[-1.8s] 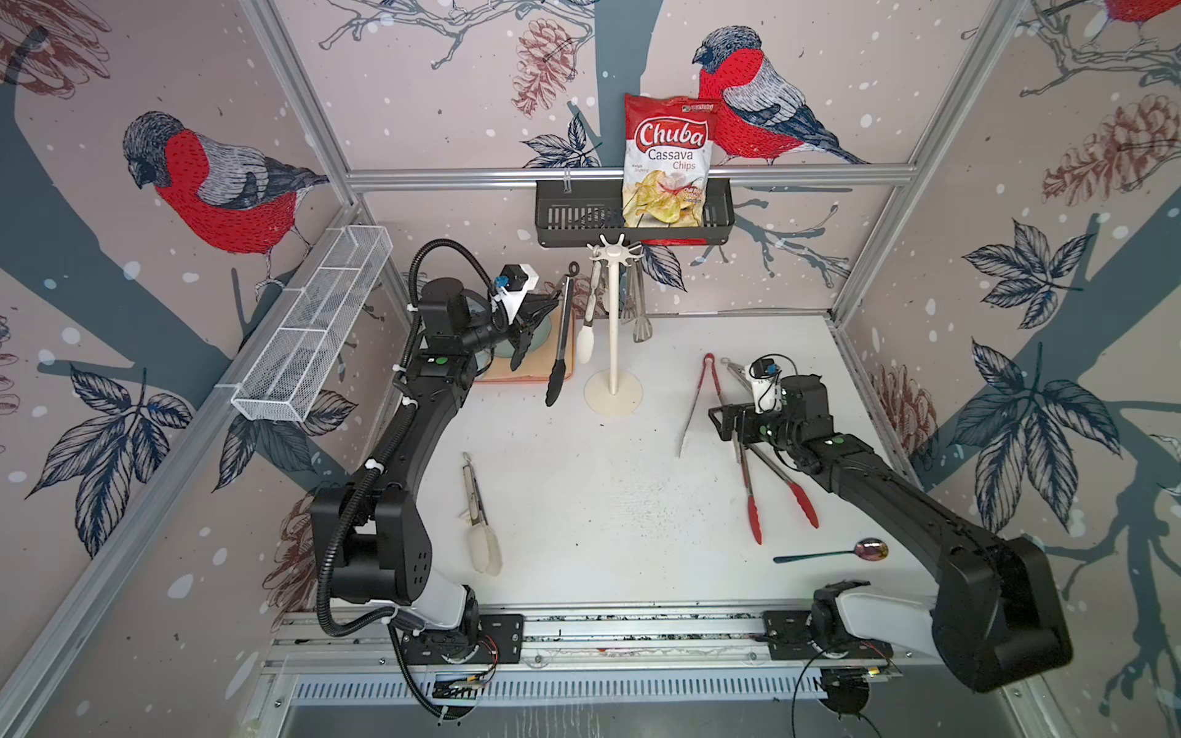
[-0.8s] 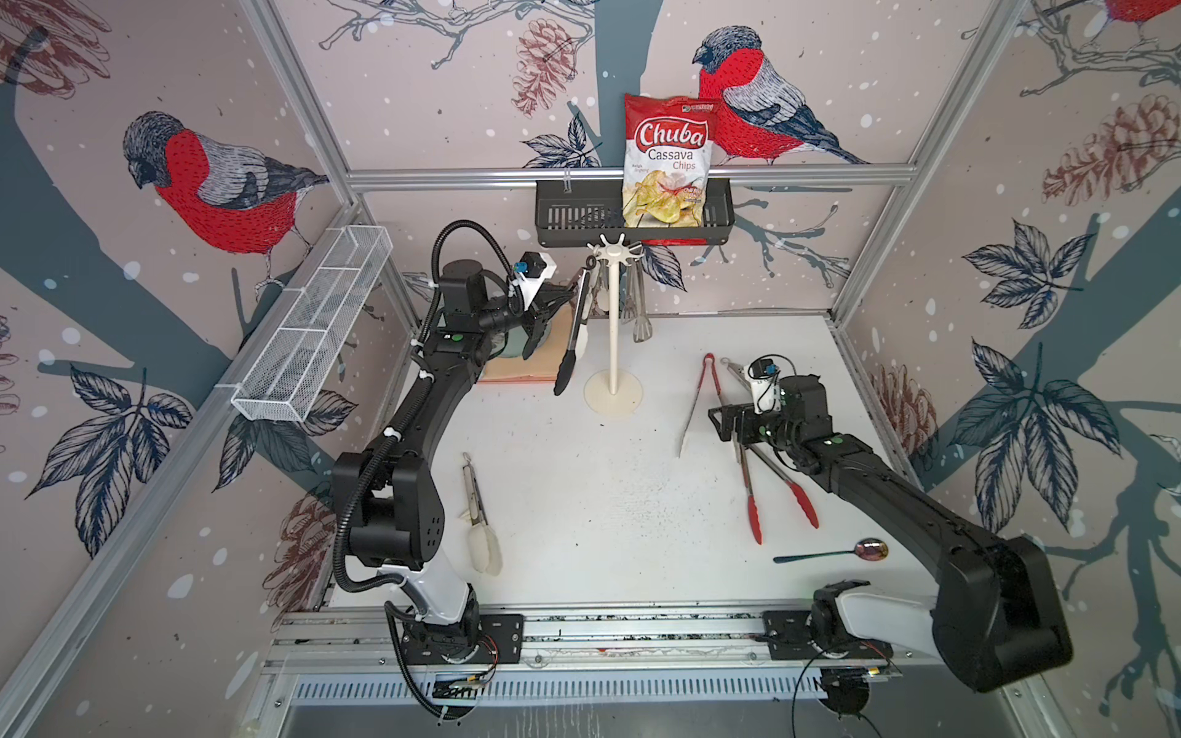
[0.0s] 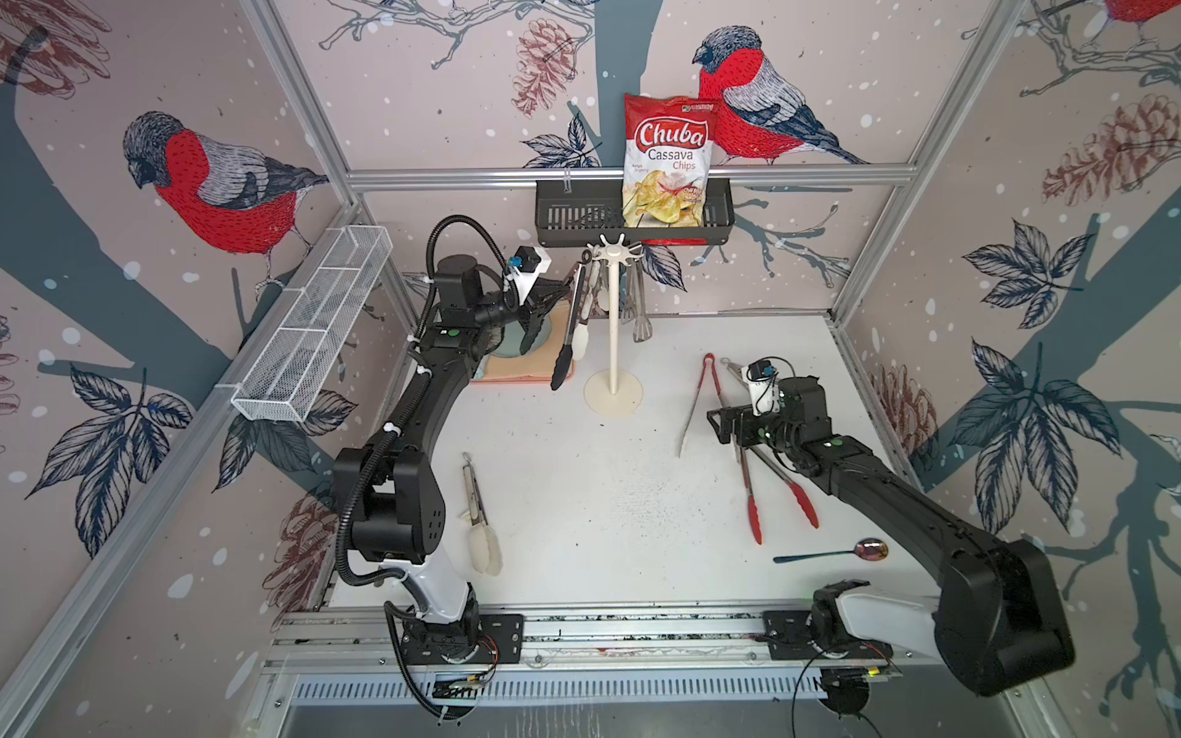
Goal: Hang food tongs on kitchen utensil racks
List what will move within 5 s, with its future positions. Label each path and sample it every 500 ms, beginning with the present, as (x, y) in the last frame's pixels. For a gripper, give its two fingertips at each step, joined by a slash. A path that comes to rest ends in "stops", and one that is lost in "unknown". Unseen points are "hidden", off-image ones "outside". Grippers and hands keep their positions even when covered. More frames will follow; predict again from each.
black-tipped tongs: (559, 321) (563, 321) (584, 315) (602, 310) (602, 313) stops
robot's left gripper: (565, 284)/(567, 287) (570, 286)/(572, 289) (574, 290)/(576, 293) (564, 276)/(583, 302) (543, 255)/(575, 289) (501, 249)/(547, 278) (479, 292)/(530, 312) (474, 349)/(524, 363) (473, 380)/(522, 391) (475, 404)/(523, 411) (476, 413)/(523, 418)
robot's right gripper: (708, 415)/(747, 409) (708, 415)/(747, 409) (708, 416)/(747, 409) (708, 415)/(746, 408) (715, 406)/(755, 403) (730, 406)/(771, 409) (726, 411)/(759, 414) (721, 399)/(738, 400) (715, 393)/(731, 394) (714, 391)/(723, 391) (719, 391)/(720, 391)

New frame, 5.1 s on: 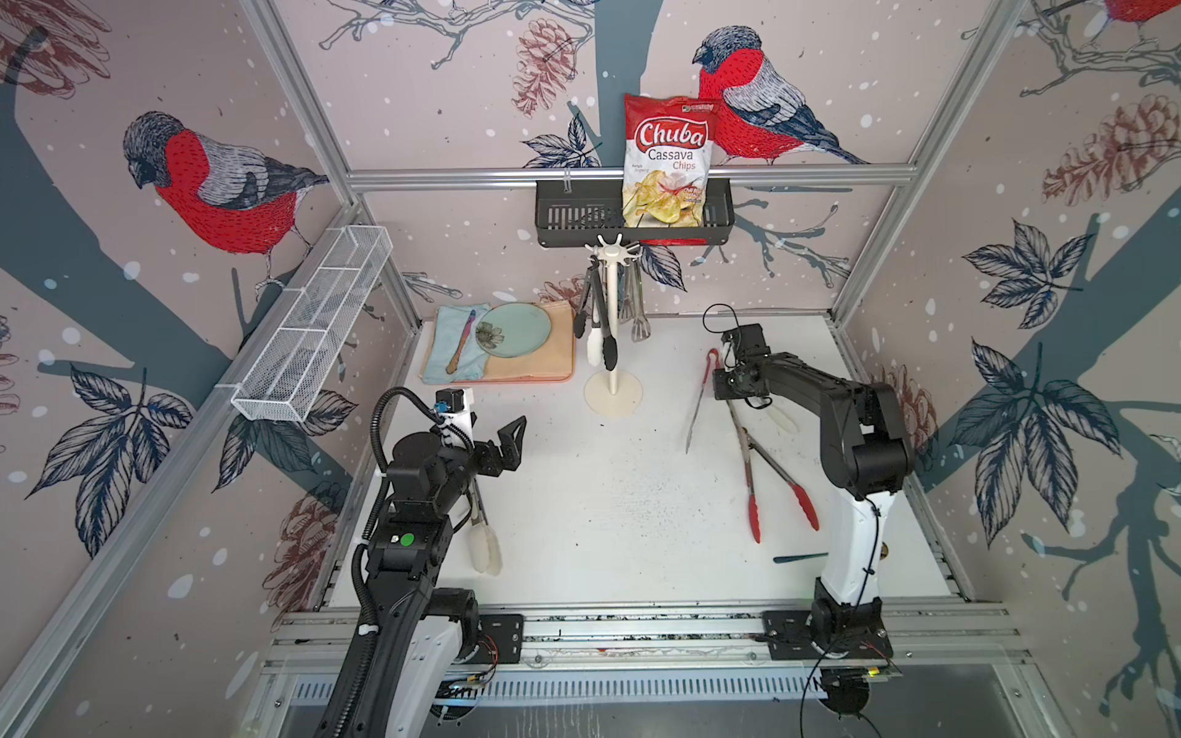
red-handled steel tongs: (714, 395) (720, 375) (721, 358) (708, 353) (697, 341) (687, 330) (680, 321) (672, 316) (665, 314) (656, 319) (637, 319)
robot's right gripper: (720, 388)/(722, 388) (726, 360)/(729, 360) (728, 340)/(731, 340) (712, 331)/(714, 330) (692, 318)/(695, 316) (679, 307)/(681, 304) (673, 299)/(674, 296) (663, 293)/(664, 291) (656, 291)/(656, 288) (650, 299)/(650, 296) (646, 307)/(651, 292)

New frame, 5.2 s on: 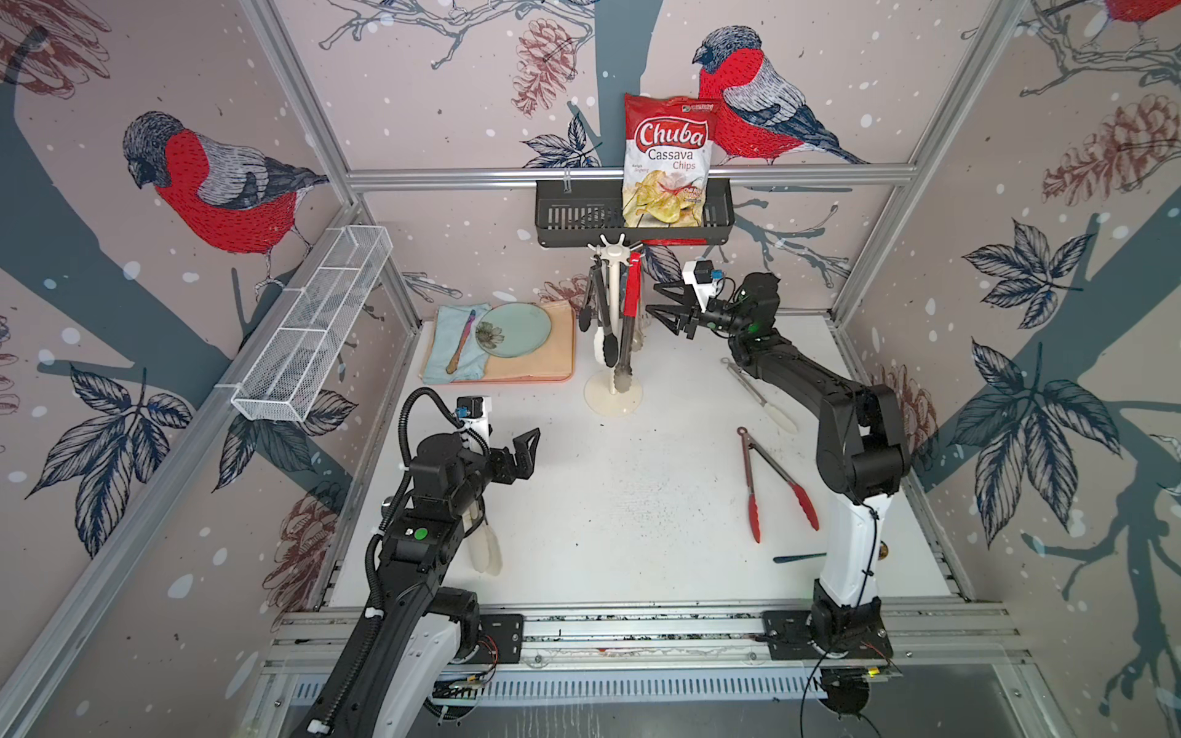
cream-tipped tongs: (478, 518) (478, 518) (478, 518) (478, 518) (478, 518) (480, 517) (489, 508) (496, 490) (504, 487) (522, 484) (541, 482)
robot's left gripper: (493, 427)/(537, 432) (478, 425)/(525, 425) (454, 444)/(500, 426) (451, 476)/(490, 455) (460, 484)/(482, 471) (466, 492)/(477, 486) (473, 477)/(478, 474) (487, 459)/(493, 456) (491, 456)/(498, 455) (511, 451)/(531, 448) (510, 455)/(549, 441)
robot's right gripper: (646, 307)/(653, 287) (649, 308)/(667, 273) (671, 311)/(699, 285) (694, 348)/(728, 330) (700, 362)/(735, 345) (699, 364)/(734, 346) (701, 365)/(735, 346) (699, 366)/(733, 348) stops

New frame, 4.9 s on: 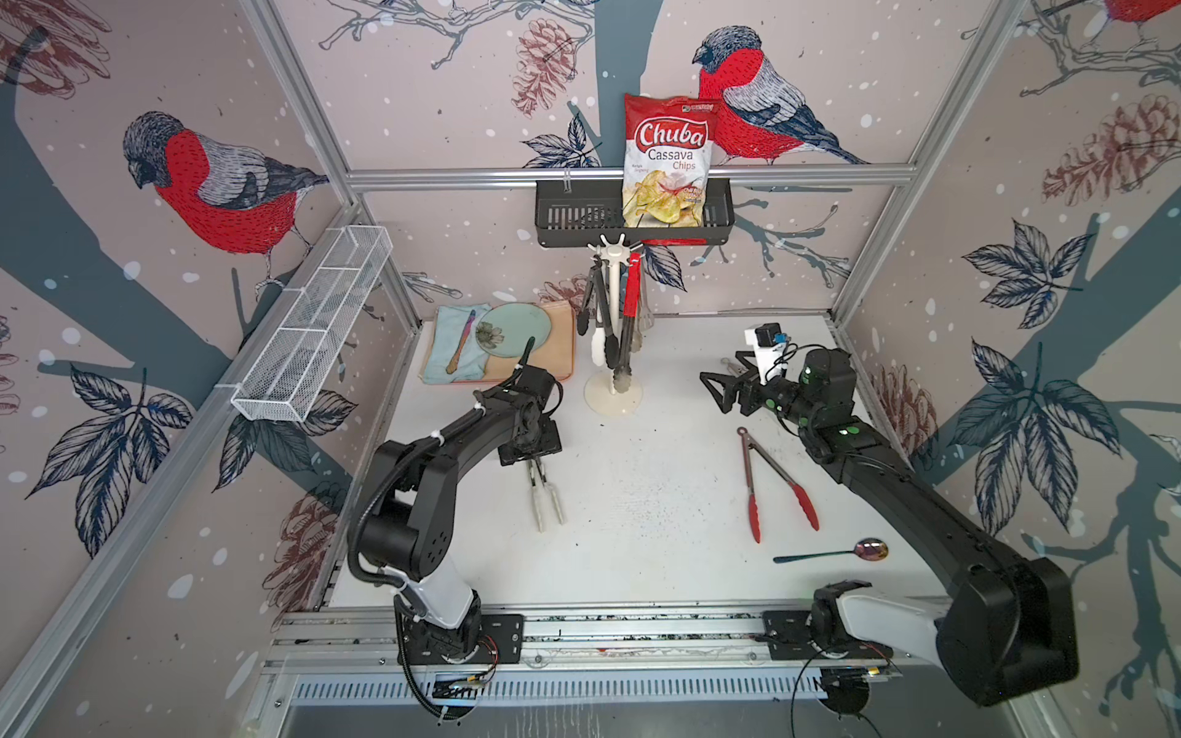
cream-tipped tongs: (541, 482) (543, 482) (543, 482) (543, 482) (541, 480) (539, 475) (524, 445) (517, 403) (532, 372) (570, 362) (588, 351)
robot's left gripper: (516, 457)/(550, 447) (504, 468)/(538, 450) (525, 473)/(541, 466) (526, 467)/(539, 462) (531, 467)/(535, 466) (531, 464)/(533, 463) (514, 430)/(516, 430) (505, 397)/(507, 396) (515, 366)/(517, 366) (557, 357)/(559, 358) (581, 344)/(583, 345)

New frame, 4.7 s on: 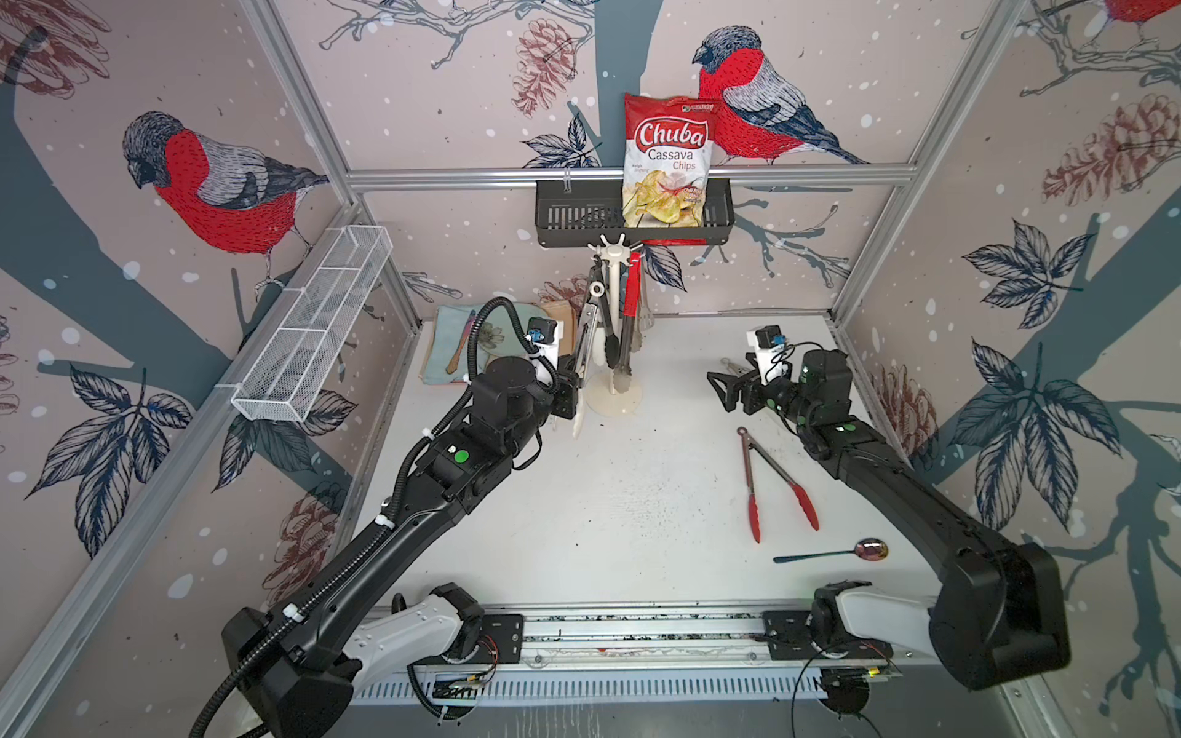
cream-tipped tongs: (585, 358) (590, 346) (592, 339) stops
robot's left gripper: (570, 358)/(572, 358) (583, 341)/(586, 342) (577, 336)/(579, 337) (582, 330)/(584, 330) (581, 329)/(583, 330) (566, 325)/(599, 332) (550, 317)/(603, 326) (528, 326)/(583, 332) (524, 381)/(575, 388) (529, 392)/(577, 399) (526, 394)/(573, 400)
robot's right gripper: (709, 375)/(746, 357) (710, 377)/(747, 358) (710, 380)/(746, 361) (709, 381)/(744, 362) (708, 382)/(744, 362) (708, 381)/(743, 361) (711, 373)/(747, 356) (724, 371)/(763, 366) (746, 420)/(790, 429) (766, 456)/(803, 473) (764, 463)/(795, 479)

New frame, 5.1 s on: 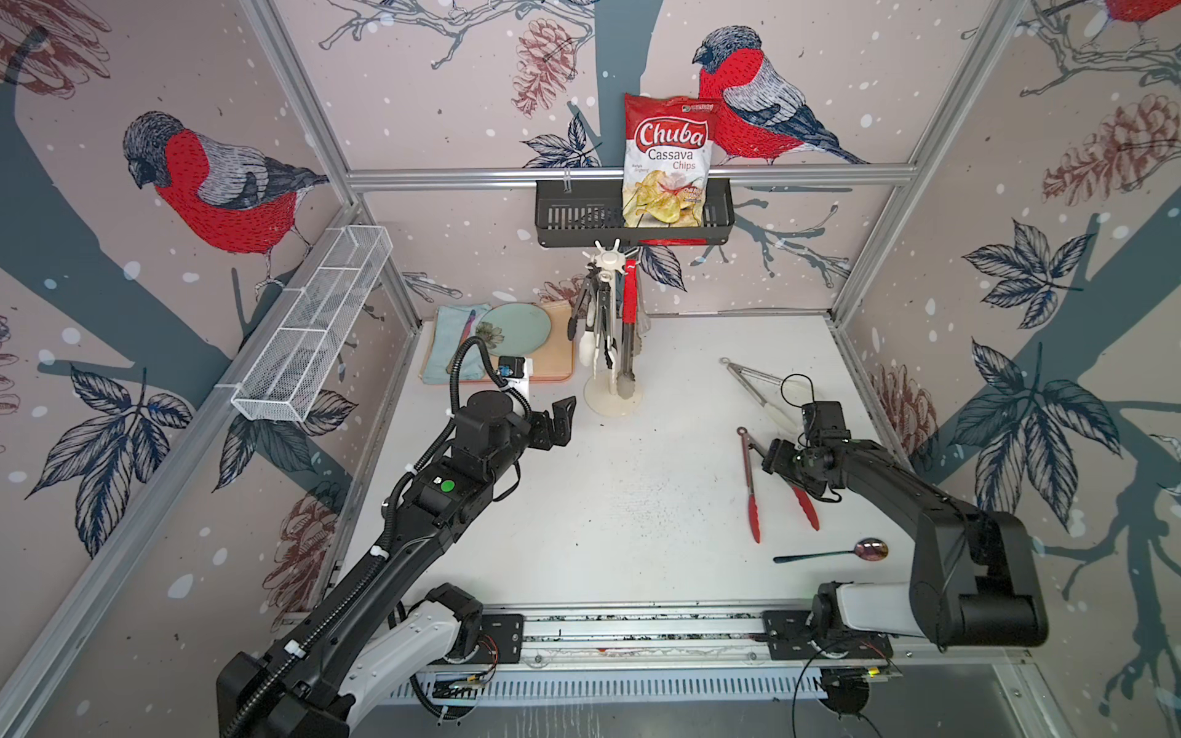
red-tipped tongs: (770, 487) (758, 493) (757, 494) (749, 487) (727, 458) (727, 415) (698, 378) (655, 365) (640, 361) (641, 351) (639, 346)
robot's right gripper: (764, 464)/(794, 479) (750, 467)/(777, 478) (747, 468)/(771, 476) (747, 468)/(763, 471) (743, 449)/(747, 450) (744, 400)/(749, 400) (713, 357)/(718, 355) (662, 335)/(667, 332) (645, 333)/(649, 330) stops

